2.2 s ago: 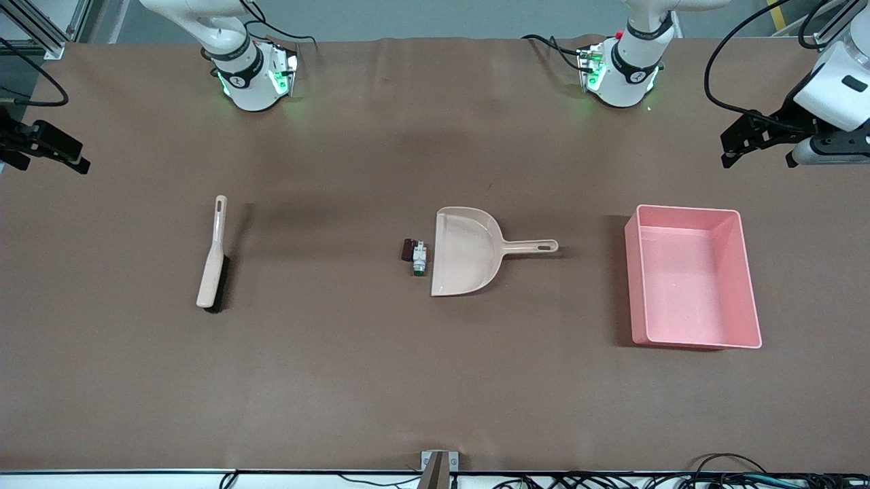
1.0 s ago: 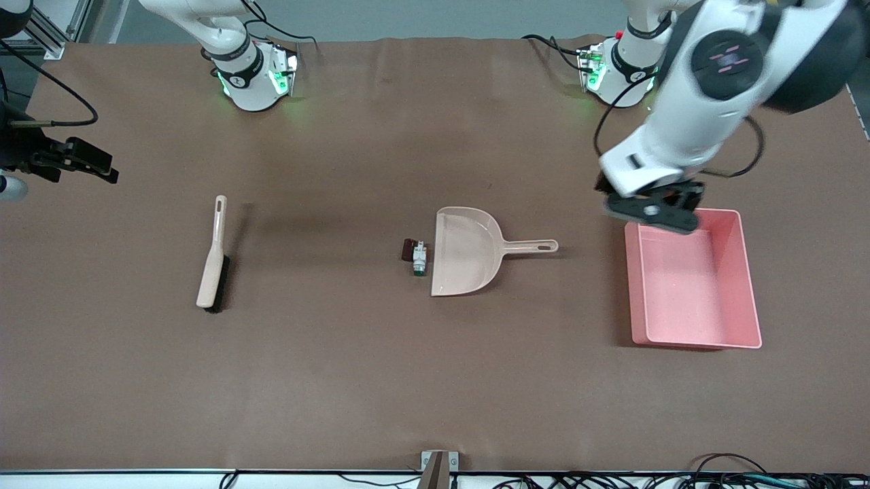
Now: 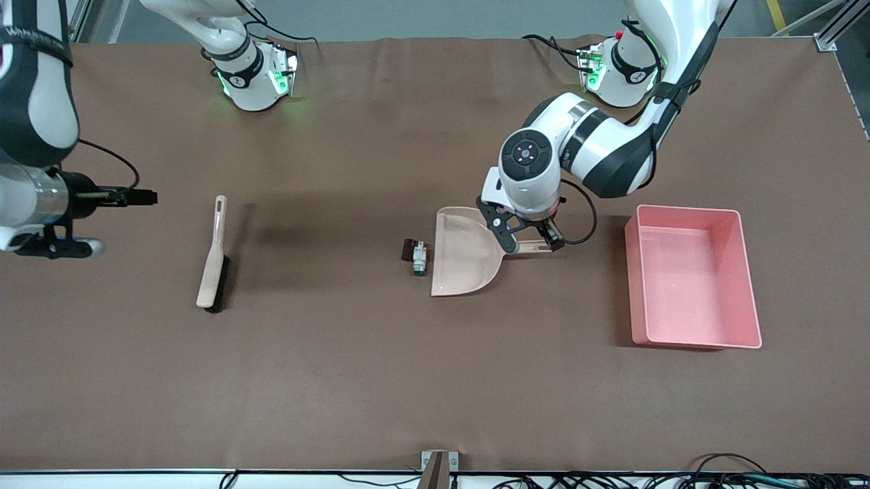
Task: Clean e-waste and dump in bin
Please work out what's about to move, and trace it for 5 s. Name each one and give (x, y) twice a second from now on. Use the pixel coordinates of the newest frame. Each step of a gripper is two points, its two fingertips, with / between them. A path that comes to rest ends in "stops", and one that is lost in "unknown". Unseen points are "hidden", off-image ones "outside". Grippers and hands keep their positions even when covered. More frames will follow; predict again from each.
beige hand brush: (213, 262) (213, 262) (213, 262) (213, 262) (213, 262) (218, 261) (227, 260) (237, 258) (279, 253) (346, 243) (383, 233)
robot's left gripper: (530, 210)/(551, 241) (523, 211)/(533, 243) (517, 219)/(521, 248) (513, 225)/(513, 253) (516, 229)/(515, 255) (515, 230)/(516, 257) (515, 231)/(515, 256) (514, 232)/(515, 255) (514, 235)/(514, 253) stops
robot's right gripper: (110, 196)/(154, 197) (141, 222)/(181, 223) (166, 225)/(203, 226) (190, 241)/(225, 241) (200, 253)/(234, 253) (205, 255)/(233, 256) (202, 257)/(216, 257) (205, 253)/(220, 253) (274, 247)/(289, 246) (354, 232)/(369, 232) (381, 227)/(395, 229)

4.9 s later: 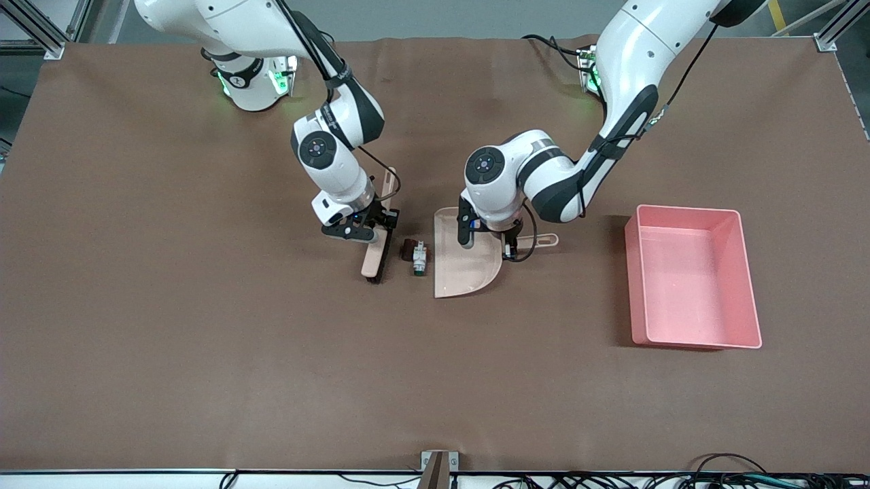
beige hand brush: (379, 234) (395, 230) (410, 232) (421, 232) (423, 234) (423, 234) (421, 236) (424, 238) (428, 239) stops
grey and green push-button switch: (420, 258) (420, 258) (426, 260) (428, 262) (430, 262) (430, 262) (431, 263) (434, 263) (438, 262) stops
robot's right gripper: (377, 228)/(391, 229) (393, 223)/(406, 225) (409, 226)/(423, 228) (419, 226)/(432, 227) (420, 226)/(434, 227) (419, 228)/(433, 229) (418, 230)/(432, 230) (421, 232)/(435, 233) (426, 233)/(441, 233) (431, 233)/(445, 234) (433, 231)/(447, 231)

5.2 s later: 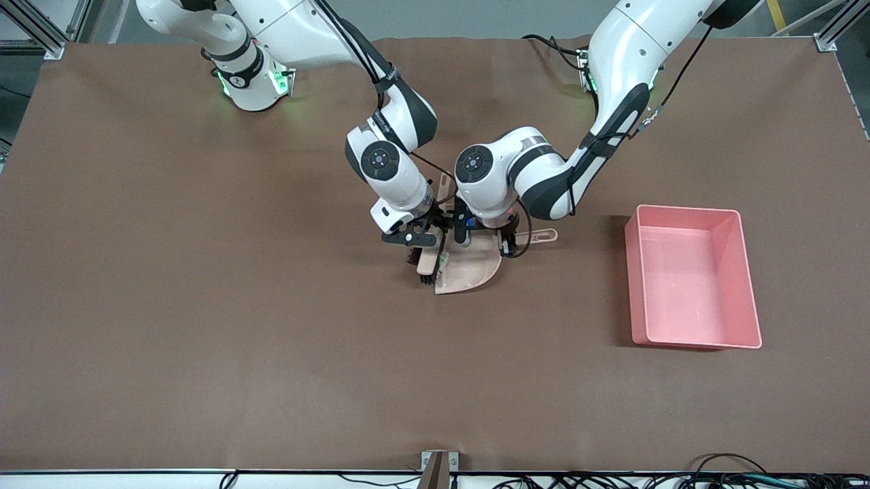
beige hand brush: (432, 236) (421, 236) (396, 240) (398, 239) (405, 237) (420, 233) (431, 231) (410, 241) (387, 252) (310, 258) (251, 262)
beige dustpan: (473, 247) (473, 247) (472, 247) (471, 246) (470, 246) (470, 247) (469, 247) (469, 247) (469, 247) (463, 253) (464, 262)
small dark capacitor: (415, 255) hidden (413, 253) (415, 253) (420, 253) (435, 253) (449, 253) (450, 253) (451, 253) (442, 254) (444, 261)
grey and green push-button switch: (443, 262) (437, 267) (434, 268) (434, 267) (436, 267) (445, 269) (453, 270) (453, 271) (454, 272) (447, 277) (448, 287)
robot's left gripper: (512, 237)/(513, 249) (512, 237)/(513, 249) (512, 236)/(512, 248) (511, 236)/(512, 248) (509, 235)/(510, 247) (509, 235)/(510, 247) (509, 235)/(510, 247) (509, 236)/(510, 248) (509, 237)/(510, 248) (503, 240)/(504, 252) (497, 247)/(498, 259)
robot's right gripper: (431, 228)/(446, 229) (417, 229)/(432, 230) (390, 233)/(405, 234) (386, 232)/(401, 233) (400, 230)/(414, 231) (415, 228)/(430, 228) (431, 222)/(445, 222) (434, 222)/(448, 222) (383, 247)/(399, 247) (303, 257)/(319, 259) (238, 254)/(253, 256)

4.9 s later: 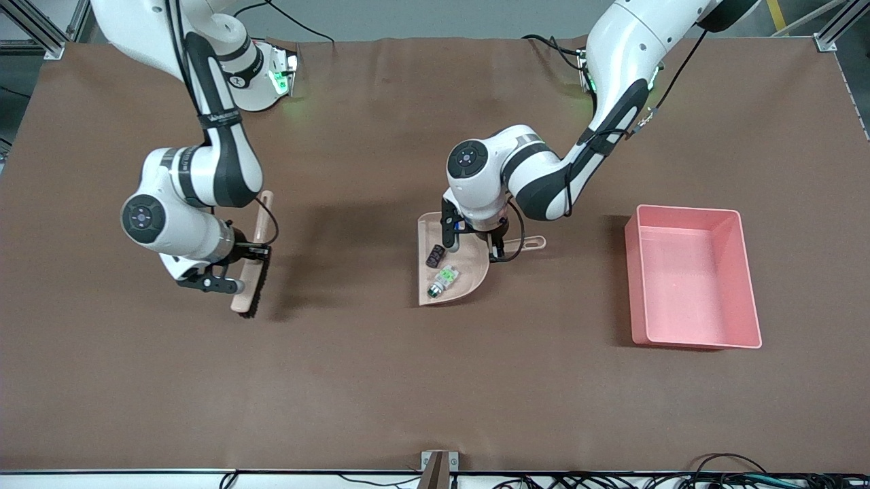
beige hand brush: (254, 262) (241, 262) (227, 262) (214, 262) stops
beige dustpan: (459, 257) (477, 278) (495, 299) (514, 320) (582, 325) (645, 322) (694, 303) (742, 283) (765, 275) (779, 280) (782, 283)
small dark capacitor: (435, 255) (468, 278) (502, 300) (535, 323) (603, 326) (665, 323) (712, 310) (760, 290) (771, 283) (708, 292) (658, 308)
grey and green push-button switch: (442, 281) (465, 302) (489, 323) (512, 345) (582, 352) (644, 349) (687, 329) (735, 308) (755, 301) (768, 306) (766, 309)
robot's left gripper: (499, 245)/(500, 257) (496, 253)/(498, 265) (518, 277)/(522, 290) (558, 295)/(565, 309) (626, 302)/(636, 316) (698, 299)/(707, 315) (746, 289)/(752, 304) (805, 272)/(810, 287) (823, 266)/(827, 281) (843, 267)/(848, 282) (849, 271)/(853, 286)
robot's right gripper: (251, 254)/(267, 256) (207, 252)/(221, 253) (203, 253)/(217, 254) (210, 254)/(224, 256) (206, 257)/(225, 258) (196, 263)/(223, 264) (136, 267)/(176, 265) (89, 238)/(134, 234) (58, 222)/(108, 220) (58, 224)/(106, 223) (40, 225)/(90, 225)

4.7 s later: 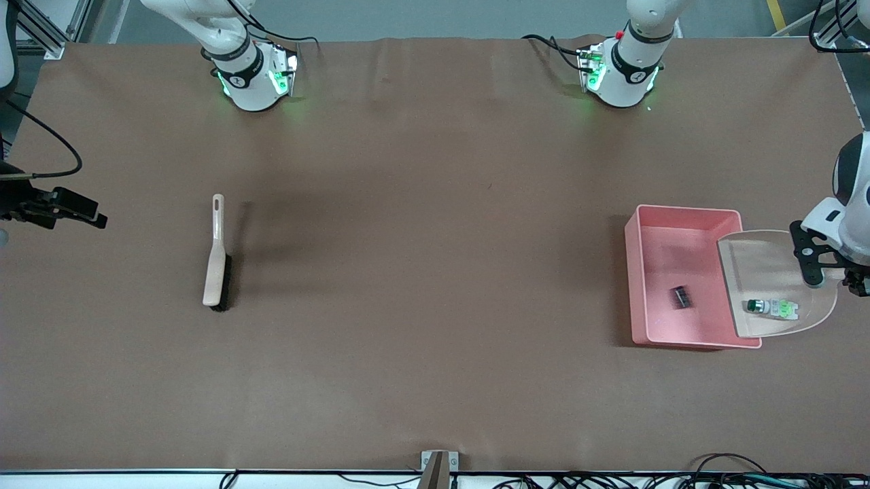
beige dustpan: (783, 283) (782, 283) (781, 284) (781, 286) (770, 290) (725, 292) (633, 287) (576, 274) (522, 262) (510, 258) (507, 258)
small dark capacitor: (681, 296) (648, 312) (648, 312) (648, 312) (648, 312) (648, 312) hidden hidden (648, 312) stops
grey and green push-button switch: (772, 308) (763, 310) (726, 310) (690, 310) (665, 310) stops
robot's left gripper: (847, 268)/(853, 283) (847, 274)/(850, 289) (849, 276)/(850, 291) (849, 282)/(849, 298) (845, 296)/(843, 311) (793, 290)/(793, 307) (681, 278)/(683, 293) (591, 264)/(593, 277) (565, 253)/(566, 266) (551, 247)/(553, 260) (549, 248)/(549, 261)
robot's right gripper: (56, 224)/(103, 224) (43, 224)/(95, 225) (49, 209)/(101, 213) (36, 208)/(89, 211) (41, 208)/(95, 211) stops

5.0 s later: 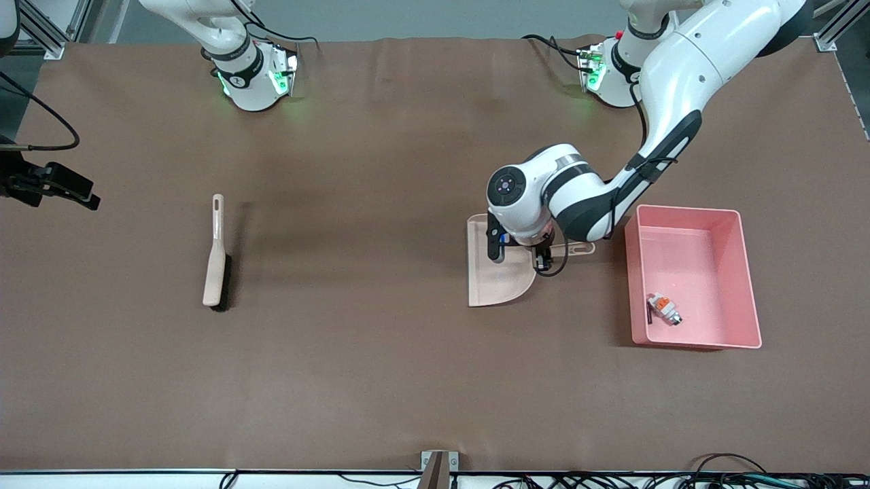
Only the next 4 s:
beige dustpan: (507, 258) (498, 255) (492, 253) stops
robot's left gripper: (549, 248)/(549, 261) (537, 244)/(537, 256) (533, 244)/(534, 256) (530, 242)/(531, 255) (537, 233)/(549, 267) (590, 239)/(627, 270) (603, 245)/(654, 256) (691, 216)/(754, 213) (724, 164)/(782, 157)
robot's right gripper: (42, 202)/(95, 205) (39, 201)/(92, 205) (37, 201)/(90, 205) (37, 201)/(90, 205) (37, 201)/(89, 206) (32, 204)/(85, 208) (26, 198)/(80, 202) stops

